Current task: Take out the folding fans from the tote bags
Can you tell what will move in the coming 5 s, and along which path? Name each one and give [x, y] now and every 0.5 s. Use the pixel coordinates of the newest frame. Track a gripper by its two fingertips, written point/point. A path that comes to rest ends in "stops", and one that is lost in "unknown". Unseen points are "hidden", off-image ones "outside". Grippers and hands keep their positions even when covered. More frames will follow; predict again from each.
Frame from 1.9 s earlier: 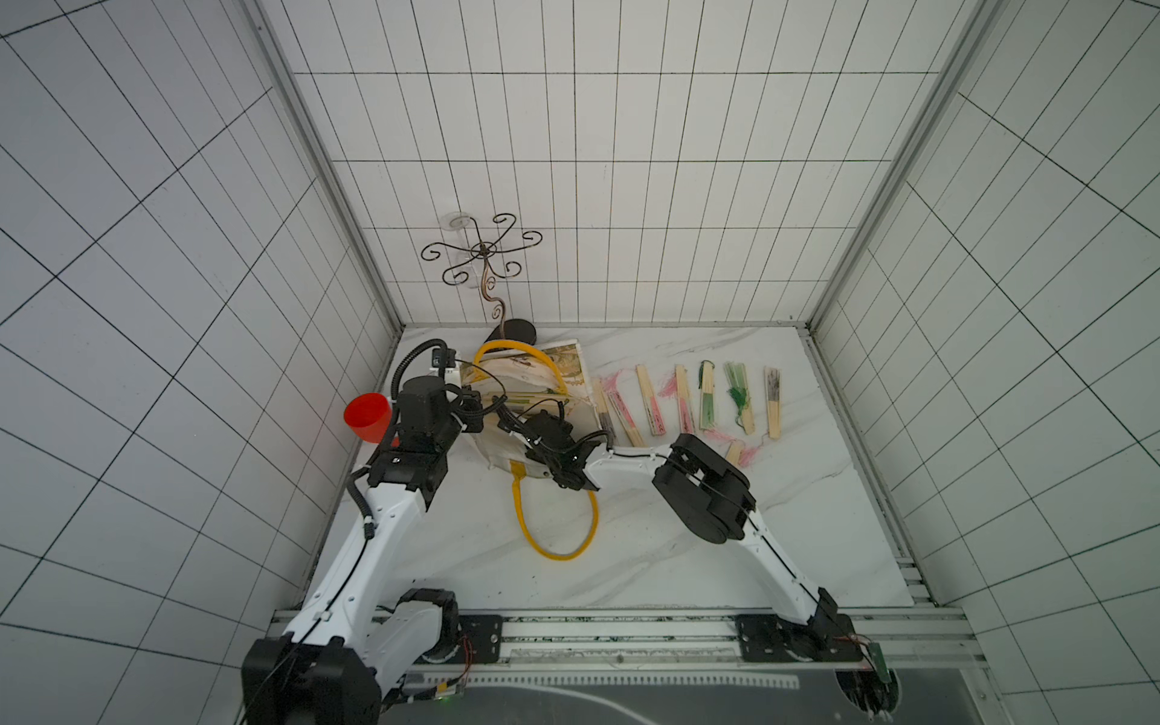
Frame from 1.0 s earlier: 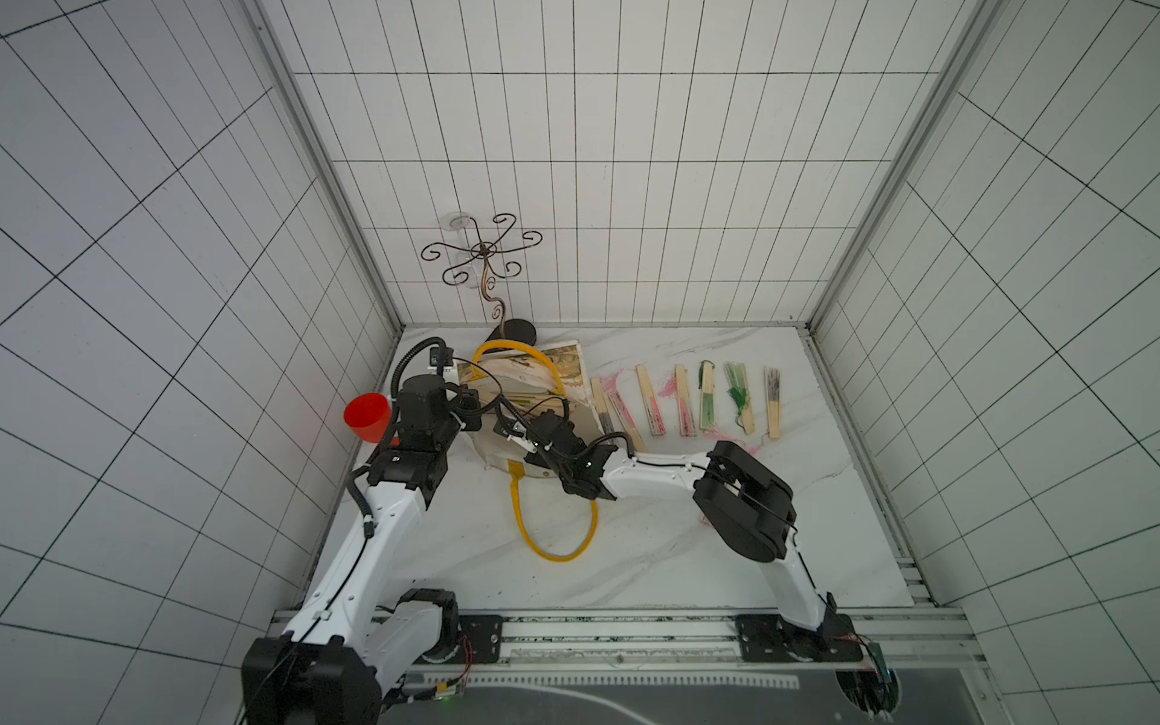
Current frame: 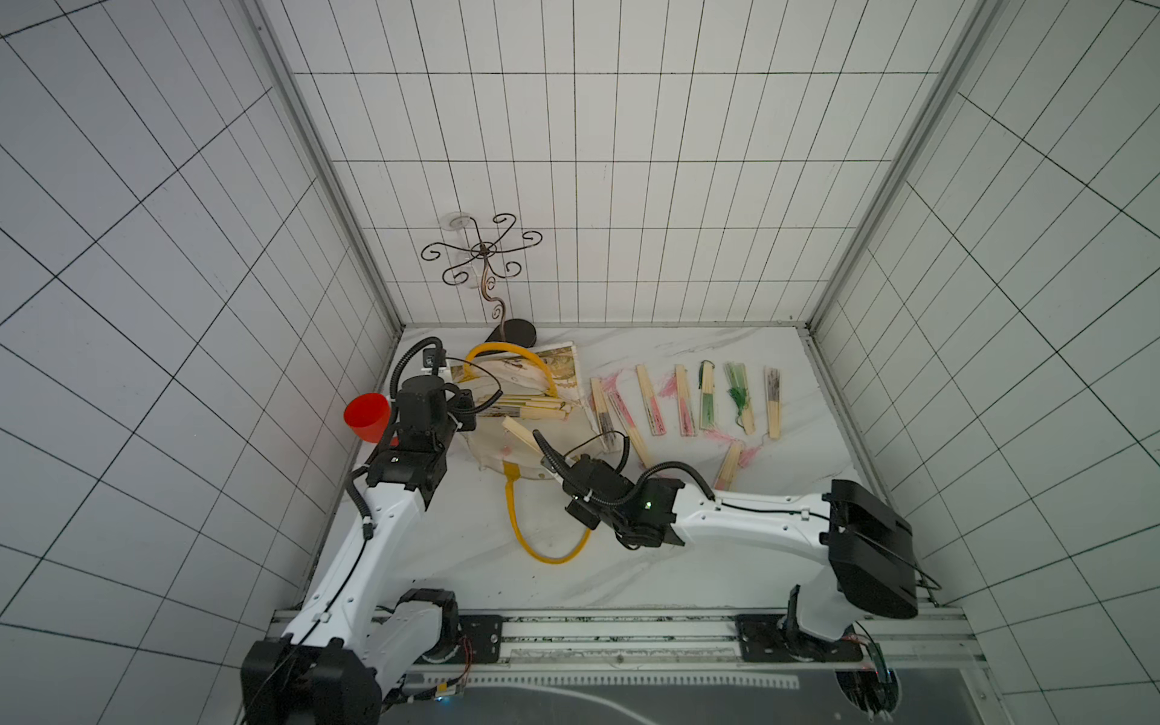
bamboo folding fan with pink tassel: [540, 451] [593, 453] [652, 459] [675, 481] [684, 492] stops
right gripper: [564, 475]/[569, 468] [613, 486]/[620, 480] [663, 491]/[671, 486] [677, 505]/[686, 501] [681, 512]/[690, 508] [679, 512]/[693, 508] [677, 505]/[694, 502] [676, 491]/[693, 487] [672, 475]/[687, 473] [674, 470]/[688, 469] [669, 464]/[683, 464]

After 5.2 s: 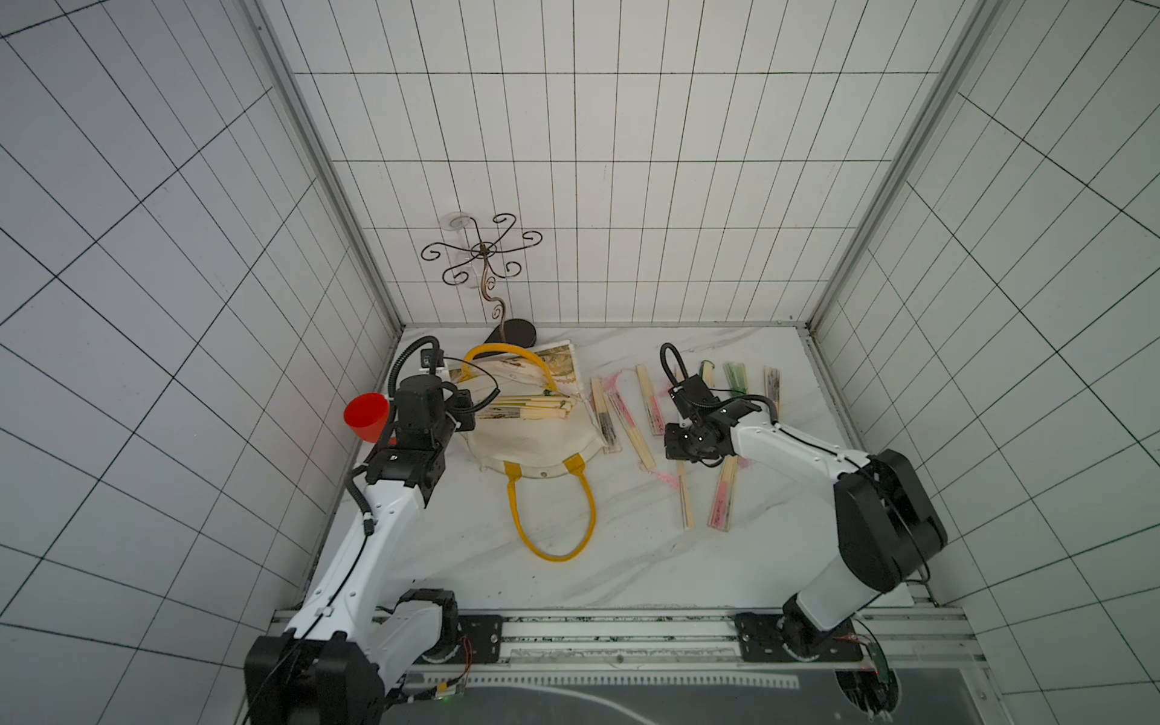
right gripper: [669, 453]/[681, 455] [680, 451]/[687, 460] [683, 453]/[691, 462] [690, 451]/[697, 462] [690, 450]/[698, 460] [594, 460]/[605, 449] [538, 459]/[549, 446] [537, 442]/[548, 429] stops

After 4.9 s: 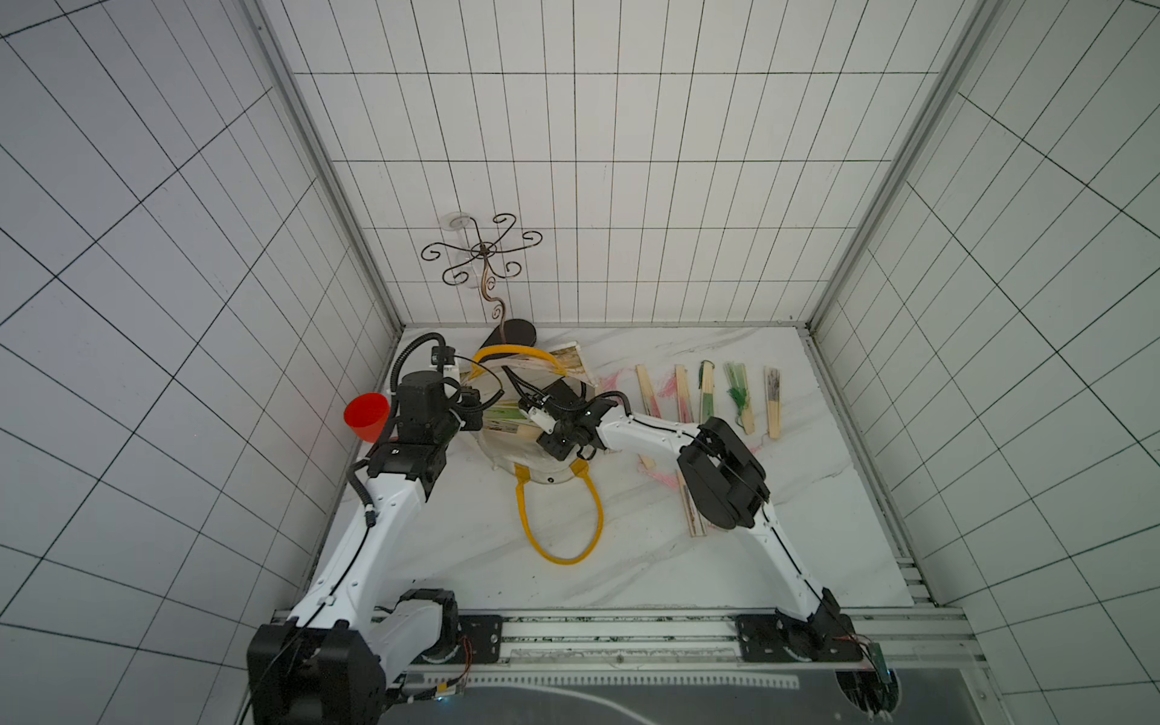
grey folding fan with pink tassel: [522, 424] [518, 437] [515, 436] [511, 434] [517, 432] [521, 424] [535, 425] [575, 438] [622, 452] [643, 468] [643, 489]
right gripper: [533, 437]/[544, 424] [531, 446]/[540, 434] [525, 447]/[533, 436] [517, 447]/[524, 439] [524, 445]/[529, 437] [528, 439]/[533, 432] [550, 446]/[555, 438] [595, 468]/[602, 461] [641, 489]/[648, 484] [659, 502]/[666, 496] [653, 512]/[661, 506]

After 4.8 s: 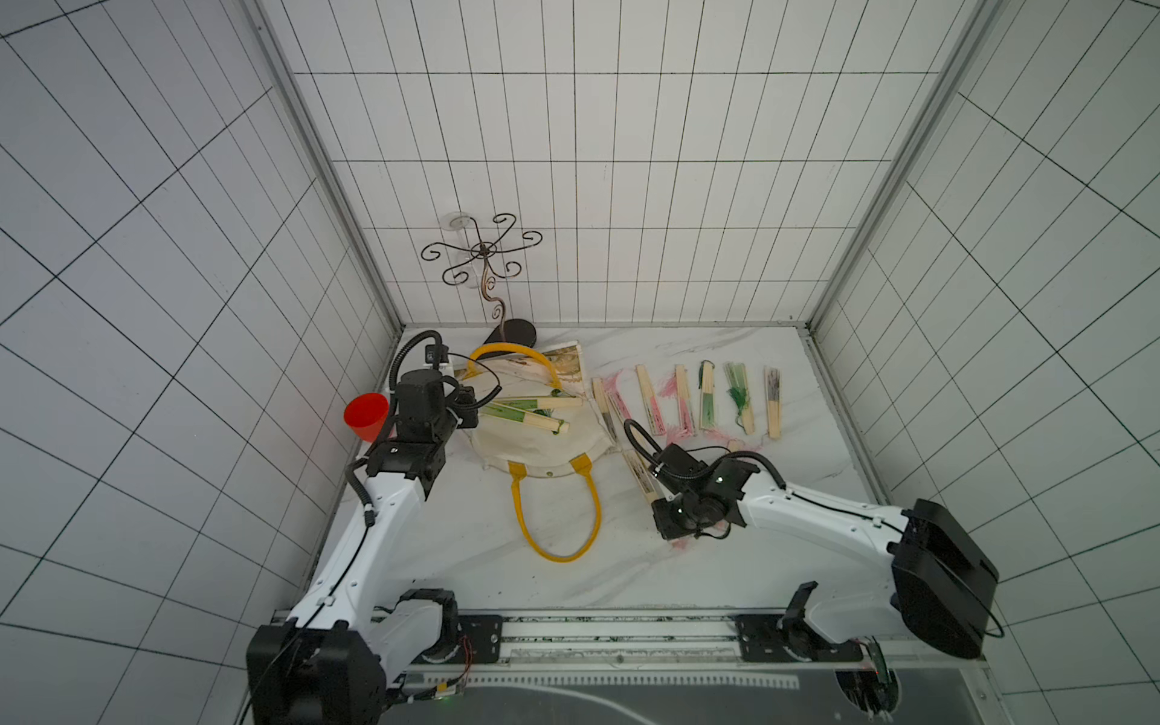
grey folding fan with pink tassel: [642, 482] [645, 499] stops
right gripper: [654, 509]/[662, 504] [650, 516]/[660, 510] [650, 507]/[662, 500] [618, 481]/[631, 471] [578, 462]/[591, 451] [558, 459]/[570, 447] [543, 450]/[554, 437] [538, 437]/[549, 424] [536, 439]/[546, 426] [533, 448]/[542, 436] [536, 446]/[542, 439]

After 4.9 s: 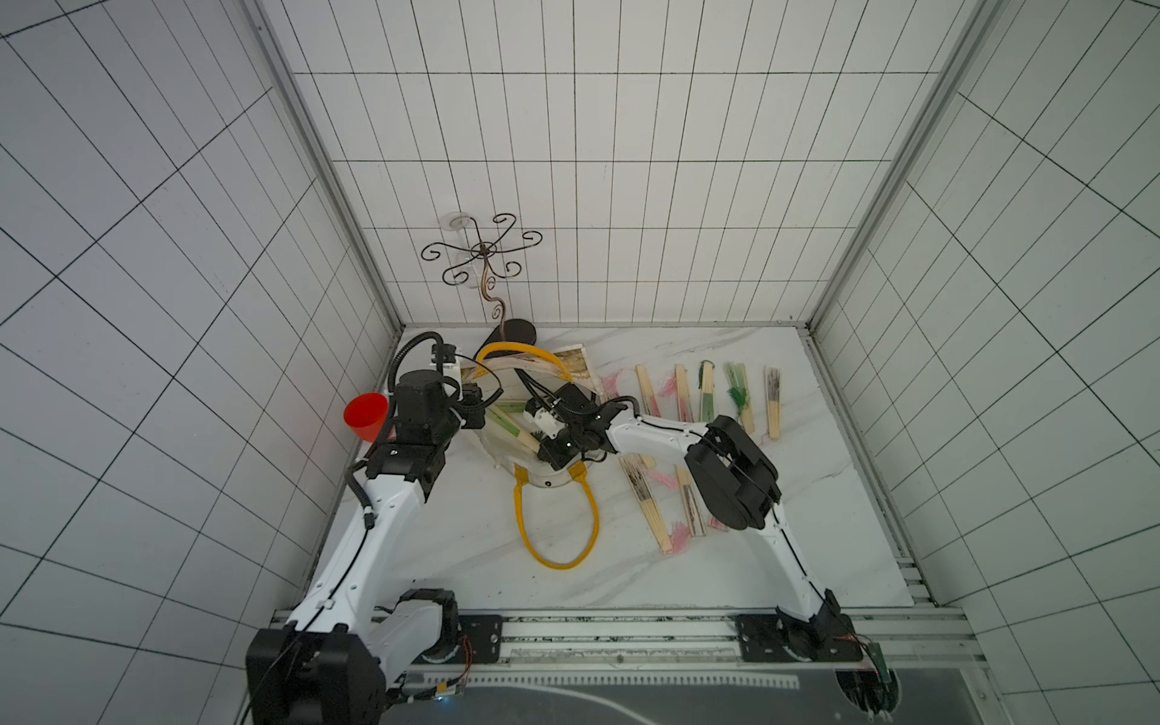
green folding fan with green tassel: [518, 431] [526, 421] [551, 432] [588, 432] [636, 413] [710, 422] [760, 438] [767, 457] [764, 467] [761, 476] [759, 480]
right gripper: [535, 448]/[540, 440] [542, 442]/[548, 434] [571, 461]/[578, 453] [612, 472]/[619, 464] [656, 460]/[663, 453] [715, 463]/[723, 458] [754, 472]/[763, 468] [759, 485]/[769, 481] [759, 488]/[770, 483] [759, 490]/[772, 485] [758, 467]/[771, 461]

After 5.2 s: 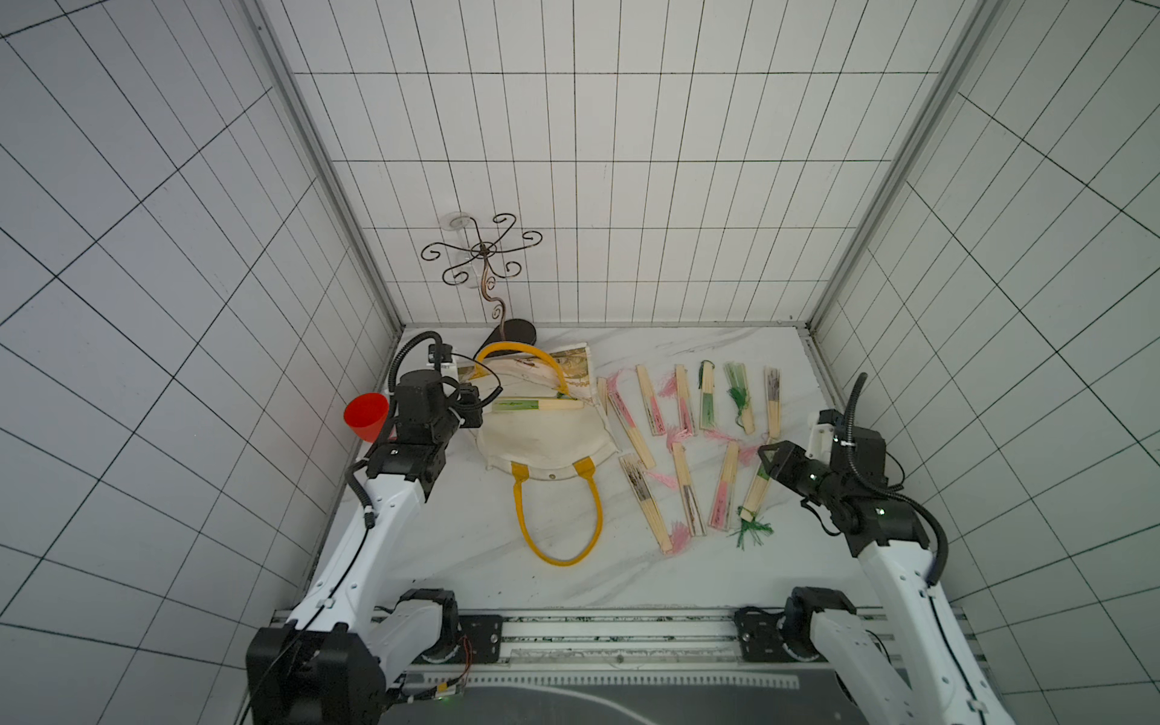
left gripper: [477, 390]/[480, 397] [477, 390]/[480, 397] [477, 390]/[480, 397] [478, 390]/[482, 397] [478, 390]/[482, 397] [482, 390]/[486, 397] [502, 395]/[506, 402] [500, 395]/[504, 402] [490, 392]/[494, 399] [480, 388]/[483, 396] [469, 386]/[473, 393]
right gripper: [758, 451]/[770, 444] [638, 460]/[651, 449] [558, 464]/[569, 451] [542, 444]/[553, 431] [540, 428]/[551, 415] [538, 419]/[549, 406] [542, 404]/[555, 393] [544, 399]/[551, 391] [550, 407]/[556, 400] [556, 416]/[561, 409] [558, 413]/[564, 406]

